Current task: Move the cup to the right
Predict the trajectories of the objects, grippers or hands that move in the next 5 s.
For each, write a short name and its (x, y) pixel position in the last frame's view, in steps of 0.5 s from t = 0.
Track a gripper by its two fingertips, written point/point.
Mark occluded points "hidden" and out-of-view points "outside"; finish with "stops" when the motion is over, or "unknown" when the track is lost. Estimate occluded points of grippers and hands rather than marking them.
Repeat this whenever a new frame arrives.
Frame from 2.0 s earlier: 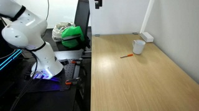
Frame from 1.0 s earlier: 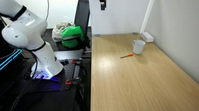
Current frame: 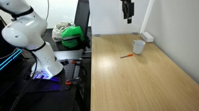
gripper: (130, 23)/(126, 19) (138, 27)/(132, 23) (139, 28)/(133, 23) (142, 31)/(137, 26) (144, 34)/(141, 28) (145, 38)/(143, 32) (144, 40)/(143, 35) (144, 42)/(142, 37) (143, 45)/(141, 39) (144, 48)/(142, 42) (143, 49)/(141, 44)

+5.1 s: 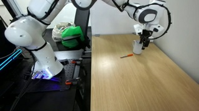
white mug: (139, 47) (139, 47) (139, 47) (139, 47) (139, 47) (141, 49) (143, 50) (144, 52) (144, 54) (143, 57) (141, 60)
gripper: (143, 49)/(141, 44) (143, 50)/(140, 44) (142, 50)/(140, 46) (141, 48)/(141, 47) (141, 48)/(141, 47) (143, 49)/(142, 48) (145, 51)/(145, 51) (147, 53)/(147, 52) (146, 55)/(146, 55) (144, 58)/(144, 57) (141, 61)/(141, 61)

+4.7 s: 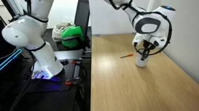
white mug: (143, 58) (140, 61) (137, 64) (136, 69) (134, 74) (132, 78) (130, 81) (130, 84) (130, 88) (130, 91) (129, 93)
gripper: (143, 60)/(143, 59) (139, 62)/(139, 62) (135, 65)/(136, 65) (132, 69)/(133, 68) (130, 74)/(131, 73) (127, 78)/(128, 77) (125, 81)/(126, 80) (124, 84)/(125, 83) (123, 88)/(124, 88) (122, 91)/(124, 90) (121, 91)/(126, 90)

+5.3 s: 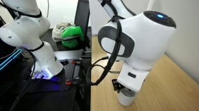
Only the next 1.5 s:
gripper: (119, 92)/(129, 89) (119, 90)/(131, 87) (124, 75)/(138, 70) (131, 56)/(141, 49)

